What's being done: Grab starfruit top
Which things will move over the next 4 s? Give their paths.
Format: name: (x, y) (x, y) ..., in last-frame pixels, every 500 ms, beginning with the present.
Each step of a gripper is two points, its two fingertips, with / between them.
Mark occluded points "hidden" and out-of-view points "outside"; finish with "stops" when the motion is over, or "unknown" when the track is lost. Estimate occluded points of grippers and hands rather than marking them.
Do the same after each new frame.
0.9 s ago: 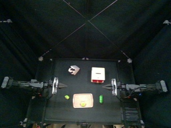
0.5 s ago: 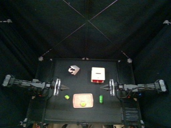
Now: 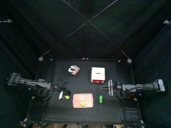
robot's left gripper: (72, 95)/(72, 95) (78, 98)/(78, 98) (80, 100)/(80, 100) (81, 98)/(81, 98) (81, 103)/(83, 105) (79, 103)/(84, 106) (80, 104)/(86, 106) (81, 104)/(85, 106) (80, 102)/(83, 104)

